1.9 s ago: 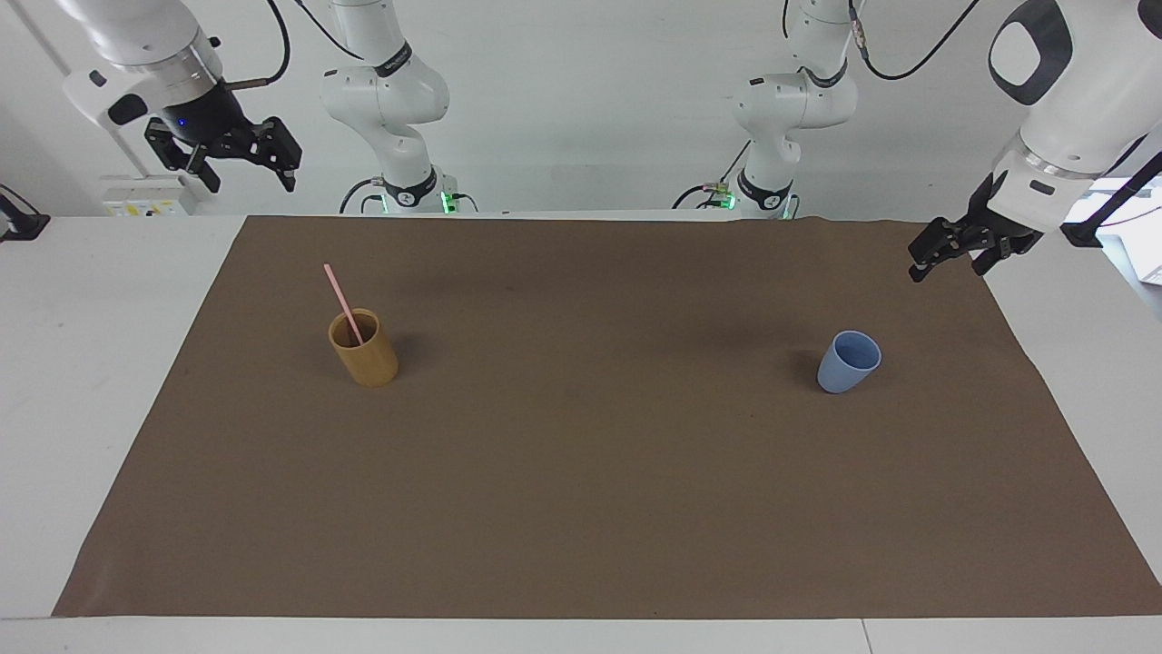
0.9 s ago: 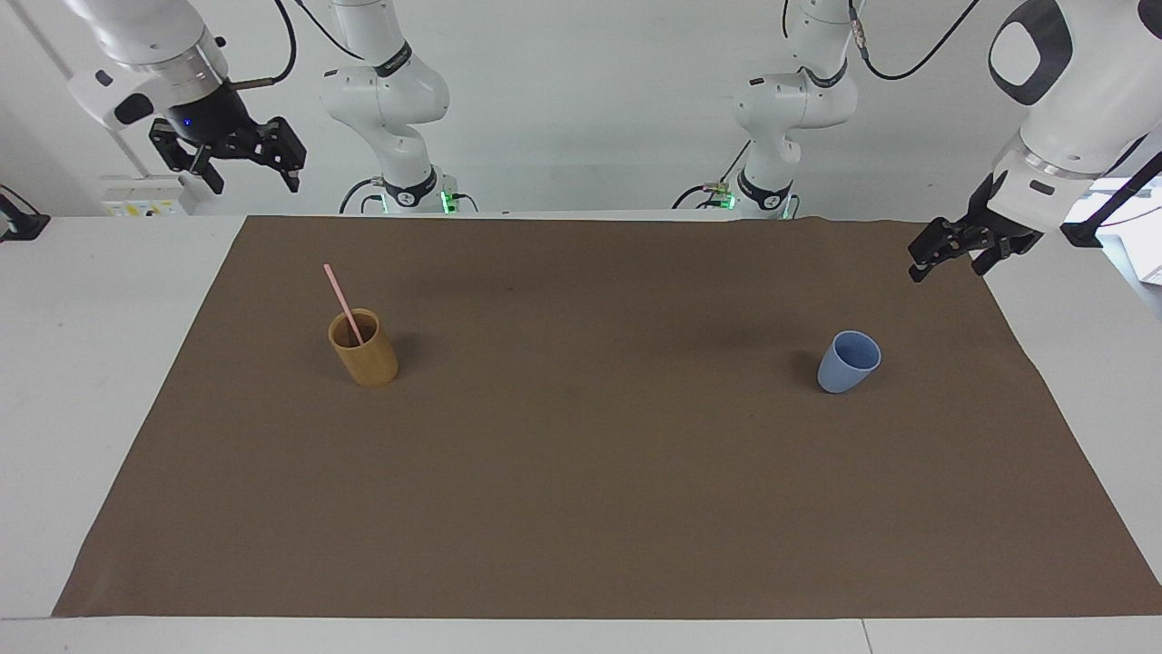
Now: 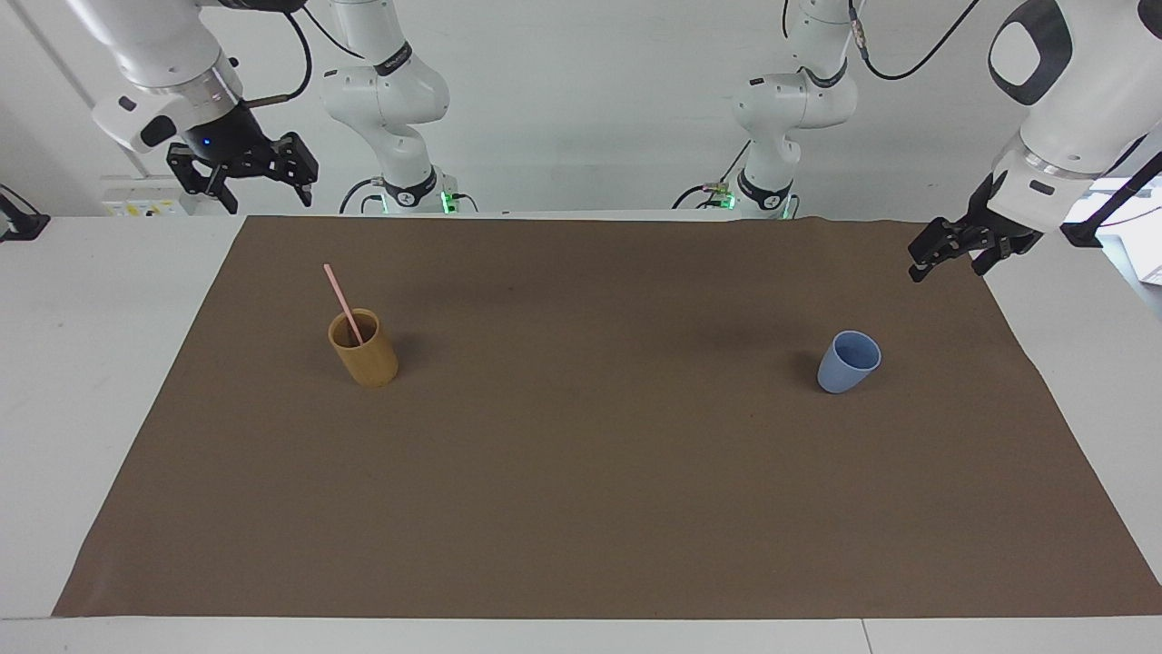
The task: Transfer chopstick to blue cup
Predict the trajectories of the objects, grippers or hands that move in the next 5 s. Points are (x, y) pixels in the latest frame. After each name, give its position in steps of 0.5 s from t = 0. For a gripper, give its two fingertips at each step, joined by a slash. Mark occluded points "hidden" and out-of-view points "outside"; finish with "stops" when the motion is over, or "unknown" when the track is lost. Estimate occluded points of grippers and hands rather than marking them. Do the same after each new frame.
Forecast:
pink chopstick: (350, 320) (350, 320) (350, 320) (350, 320) (350, 320) (350, 320) (350, 320) (350, 320) (352, 320) (347, 315) (334, 294)
robot's left gripper: (919, 279)/(978, 273) (919, 279)/(978, 273) (919, 279)/(978, 273) (919, 279)/(978, 273) (919, 279)/(978, 273) (919, 279)/(978, 273) (917, 278)/(977, 271) (916, 278)/(976, 271) (915, 285)/(974, 278) (867, 351)/(916, 344) (866, 356)/(888, 353)
robot's right gripper: (238, 208)/(306, 202) (276, 282)/(338, 270) (319, 314)/(369, 300) (331, 317)/(372, 306) (331, 314)/(369, 303) (333, 311)/(367, 300) (334, 309)/(365, 300) (337, 307)/(362, 300) (345, 304)/(350, 303) (336, 292)/(341, 291) (314, 259)/(319, 257)

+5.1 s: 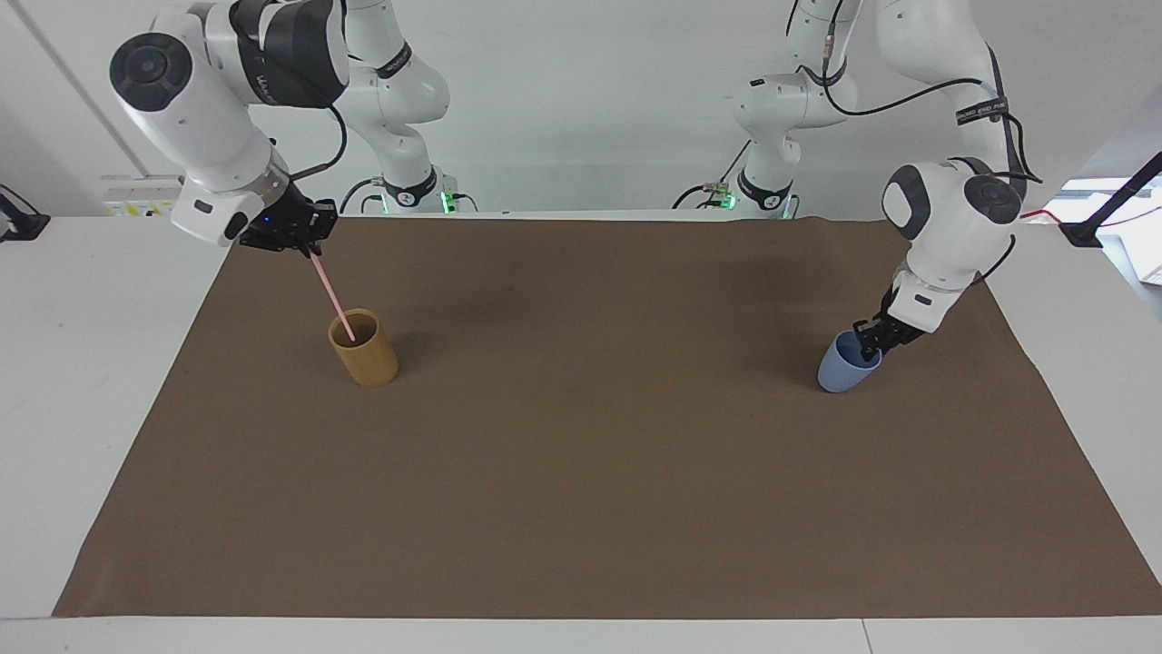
pink chopstick: (330, 289) (308, 222) (318, 232) (329, 235) (449, 250) (585, 277) (635, 279) (650, 275) (650, 283) (650, 305) (650, 305)
blue cup: (848, 362) (711, 357) (654, 338) stops
robot's left gripper: (870, 360)/(882, 358) (731, 353)/(733, 352) (672, 333)/(681, 330) (704, 324)/(749, 306) (942, 277)/(998, 268) (924, 276)/(982, 269) stops
robot's right gripper: (312, 253)/(317, 251) (285, 181)/(291, 180) (294, 192)/(300, 190) (299, 192)/(304, 191) (402, 204)/(407, 202) (571, 240)/(576, 239) (627, 244)/(632, 244) (642, 242)/(646, 242) (642, 248)/(646, 248) (574, 273)/(616, 270) (404, 252)/(468, 254)

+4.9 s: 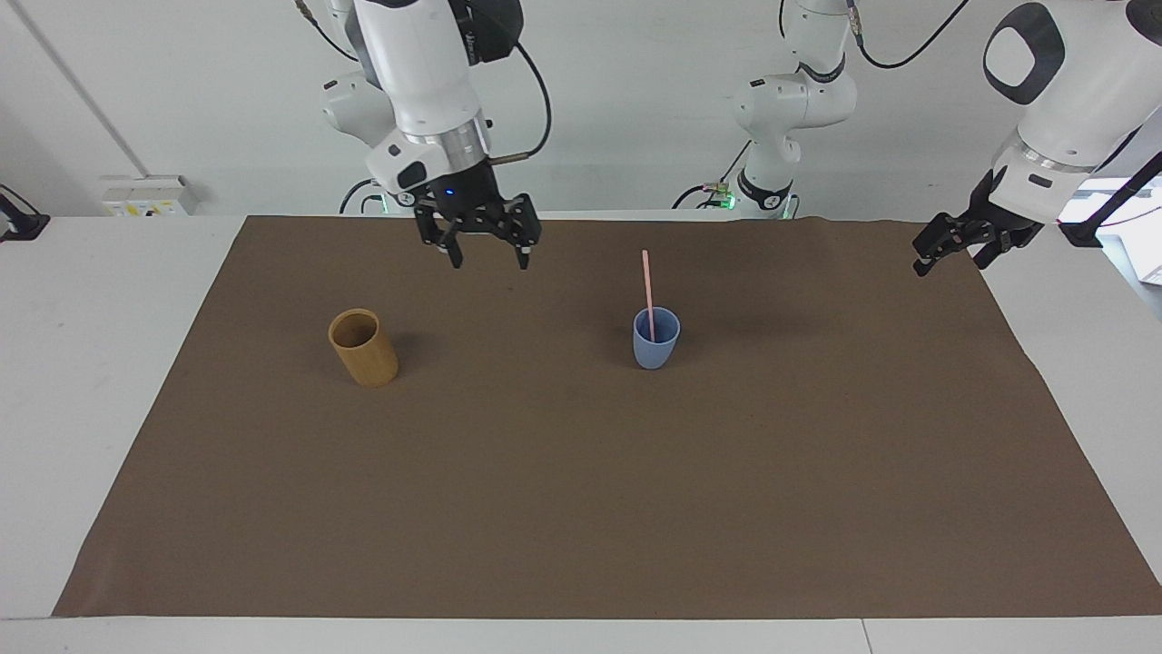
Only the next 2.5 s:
robot's left gripper: (924, 274)/(981, 267) (924, 274)/(981, 267) (924, 274)/(981, 267) (924, 274)/(981, 266) (920, 253)/(978, 247) (924, 230)/(985, 226)
robot's right gripper: (460, 265)/(521, 266) (240, 211)/(314, 212) (212, 198)/(288, 197) (211, 196)/(286, 195) (223, 202)/(296, 200) (223, 203)/(292, 201)

